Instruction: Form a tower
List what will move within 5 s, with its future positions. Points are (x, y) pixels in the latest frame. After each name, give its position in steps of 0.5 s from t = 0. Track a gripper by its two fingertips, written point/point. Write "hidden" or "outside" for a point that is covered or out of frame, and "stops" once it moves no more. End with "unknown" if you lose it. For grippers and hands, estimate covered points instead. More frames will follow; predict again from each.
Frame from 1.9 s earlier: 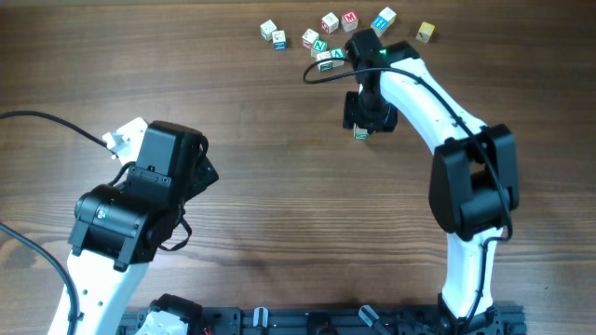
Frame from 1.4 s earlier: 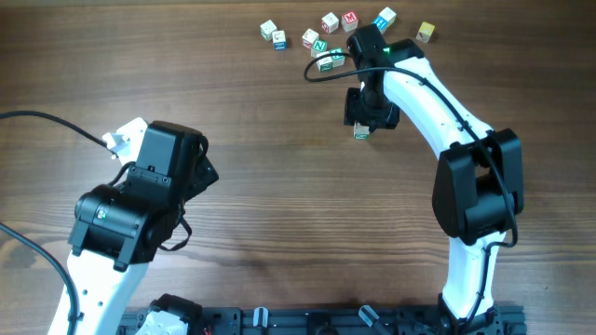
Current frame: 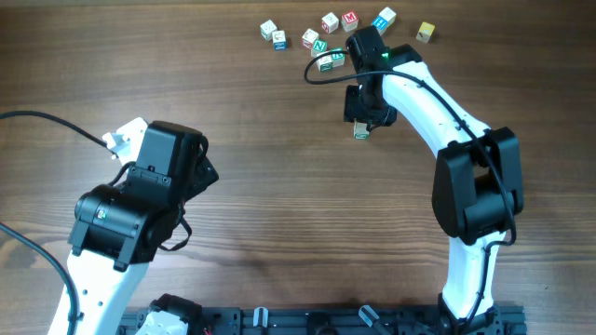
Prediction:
robot's right gripper: (353, 117)/(376, 119) (342, 116)/(383, 105) (353, 125)/(374, 89) (354, 141)/(366, 105) (363, 143)/(373, 112) (363, 140)/(370, 115) (363, 137)/(370, 117) (365, 138)/(372, 114) (335, 106)/(359, 74) (340, 91)/(382, 104) (341, 114)/(376, 123)

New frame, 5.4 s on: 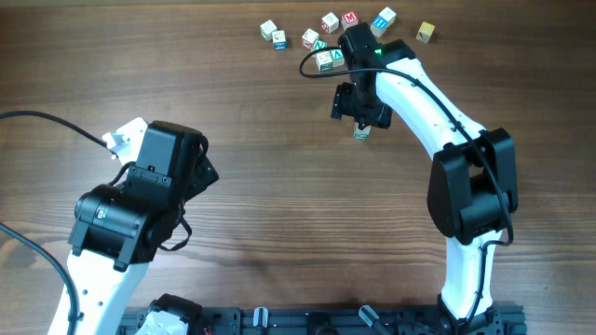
robot's right gripper: (342, 116)/(374, 121) (344, 125)/(375, 129) (349, 126)/(370, 128) (352, 126)/(368, 128) (356, 128)/(376, 130) (359, 128)/(372, 129) (346, 127)/(387, 130) (379, 88)/(432, 97) (393, 101)/(449, 110) (409, 92)/(468, 100) (437, 149)/(490, 154)

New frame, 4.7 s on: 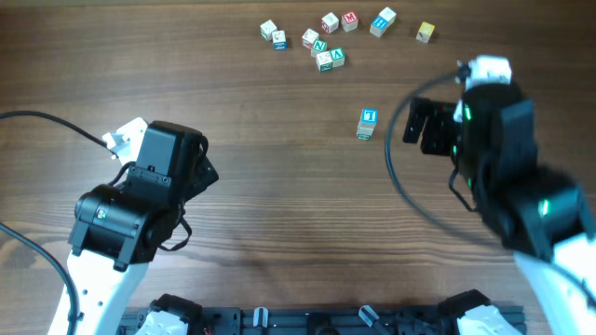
robot's left gripper: (143, 188)/(193, 159) (143, 189)/(193, 159) (143, 189)/(193, 159) (143, 189)/(193, 159) (143, 189)/(193, 159) (143, 189)/(193, 159) (143, 189)/(193, 159) (147, 183)/(194, 154) (135, 203)/(178, 180) (140, 190)/(183, 174) (141, 185)/(188, 172)
robot's right gripper: (414, 104)/(473, 109) (446, 166)/(496, 170) (432, 165)/(479, 165) (448, 161)/(497, 159) (435, 165)/(481, 167) (418, 174)/(467, 168) (413, 176)/(462, 167) stops

